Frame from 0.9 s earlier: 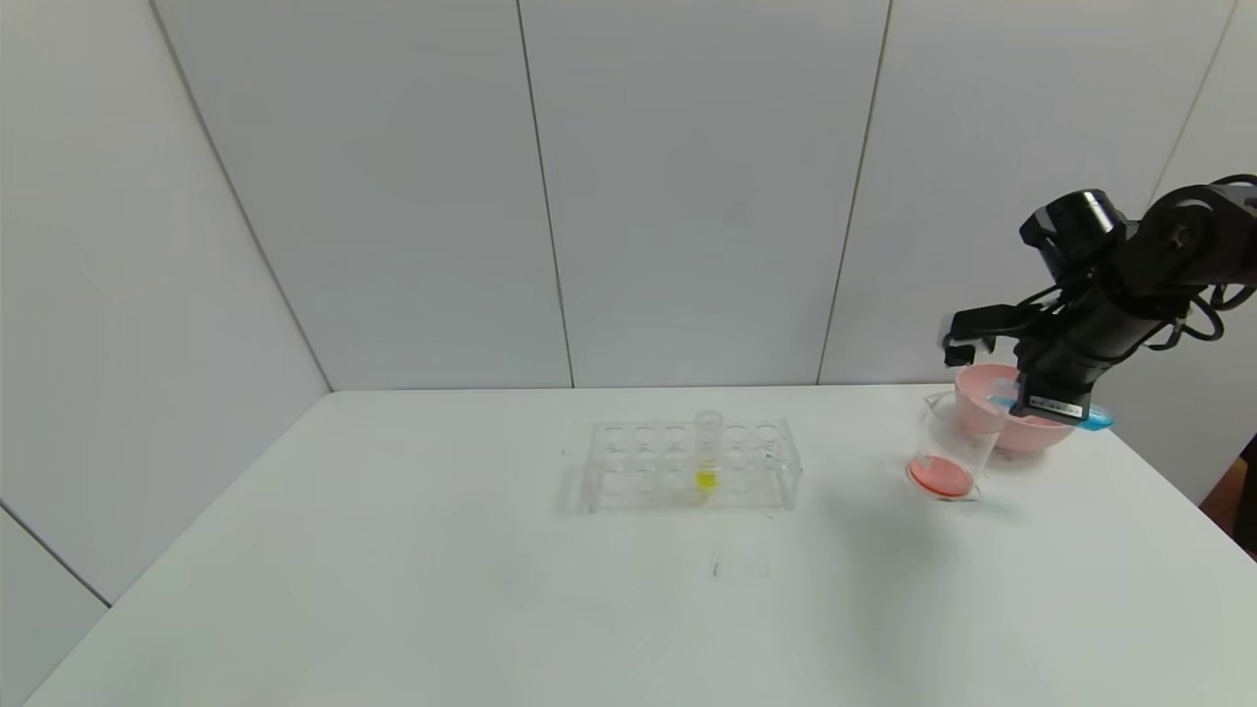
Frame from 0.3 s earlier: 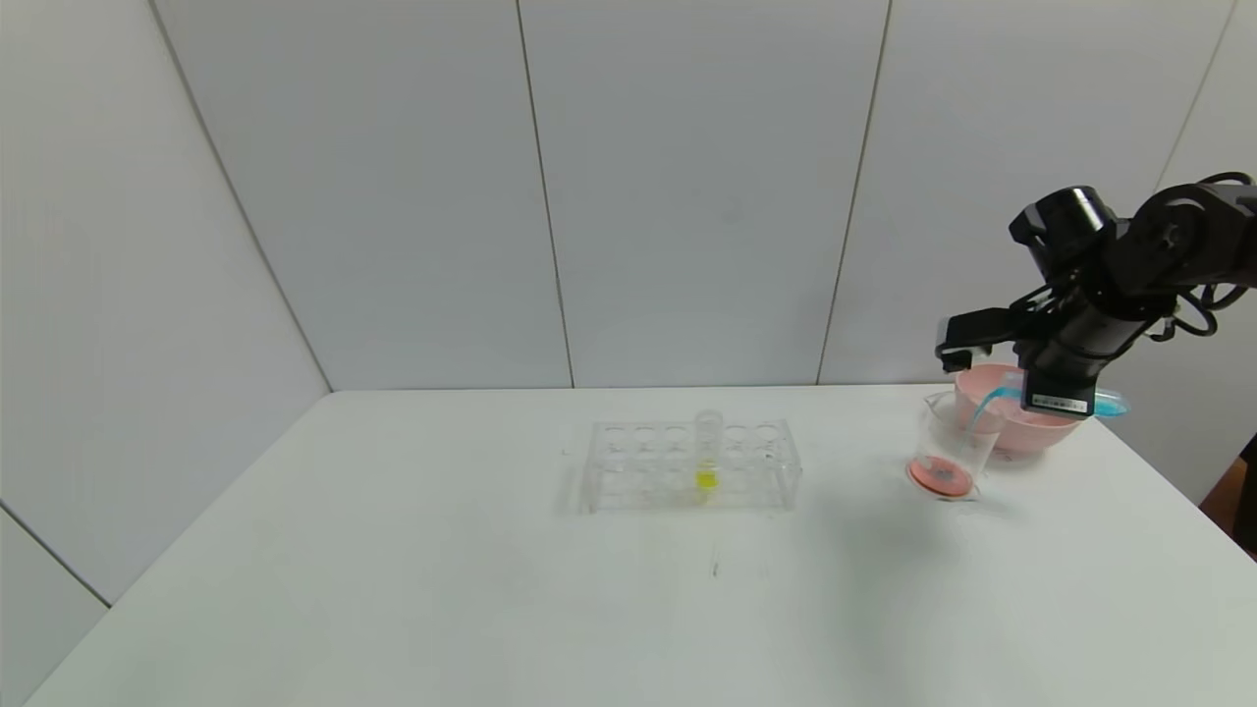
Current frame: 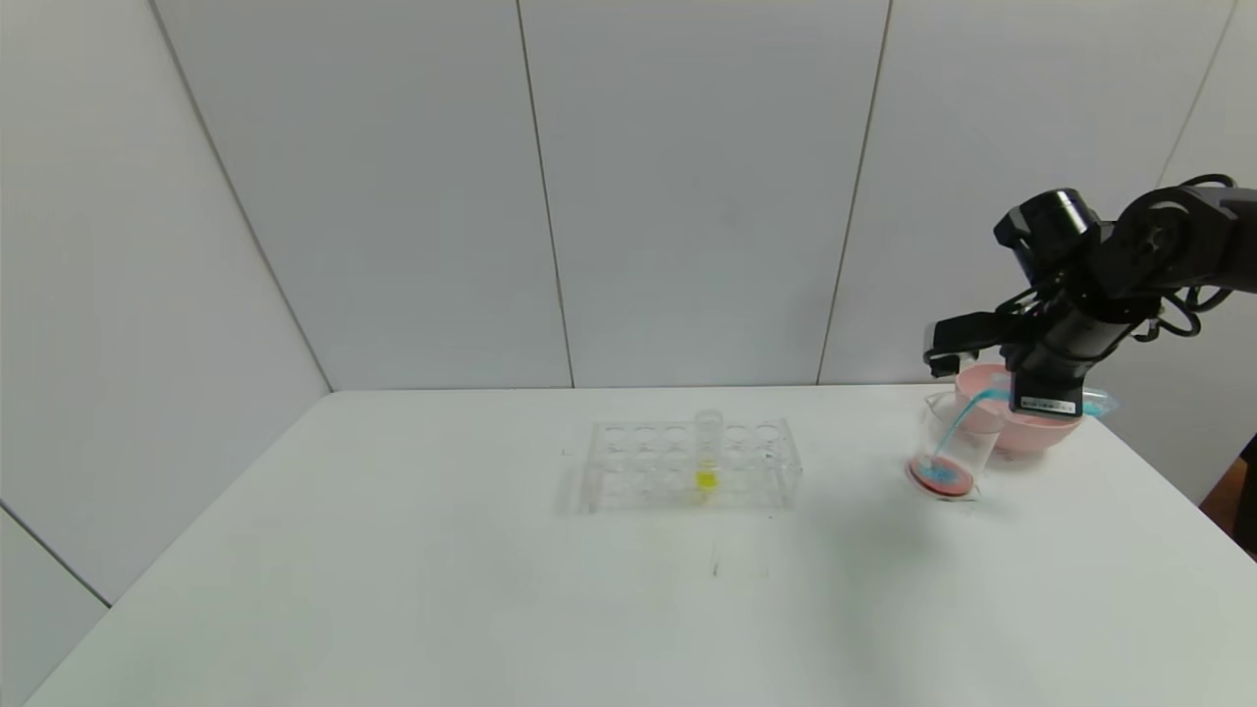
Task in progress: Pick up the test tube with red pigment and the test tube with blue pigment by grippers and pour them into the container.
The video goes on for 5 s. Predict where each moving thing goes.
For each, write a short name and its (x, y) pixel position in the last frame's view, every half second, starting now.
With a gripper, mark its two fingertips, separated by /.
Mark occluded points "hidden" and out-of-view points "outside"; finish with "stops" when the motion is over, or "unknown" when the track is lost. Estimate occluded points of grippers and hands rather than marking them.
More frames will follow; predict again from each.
clear test tube with blue pigment: (1055, 395) (1061, 390) (1071, 389) (1069, 387) (1033, 362) (958, 321) (940, 284) (984, 308) (1014, 328) (1025, 337) (1028, 363)
robot's right gripper: (1019, 402)/(1020, 381) (1027, 398)/(1025, 377) (1037, 398)/(1033, 376) (1034, 398)/(1029, 376) (1011, 373)/(1011, 351) (927, 322)/(935, 305) (923, 244)/(937, 237) (989, 276)/(1005, 272) (1009, 302)/(1025, 299) (1035, 308)/(1051, 306) (1054, 330)/(1070, 329)

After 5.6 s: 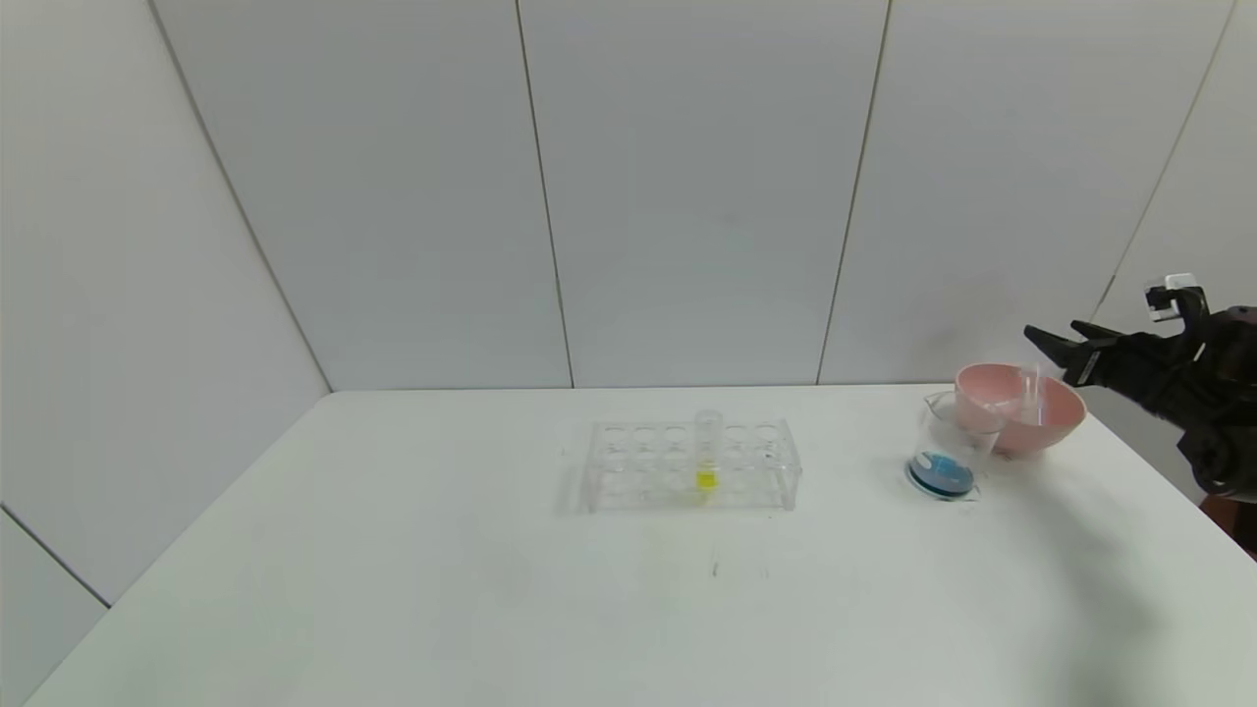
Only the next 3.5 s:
robot's right gripper: (1029, 329)/(1071, 325) (953, 327)/(1007, 323) (912, 304)/(974, 299) (991, 257)/(1070, 254) (1236, 216)/outside outside stops

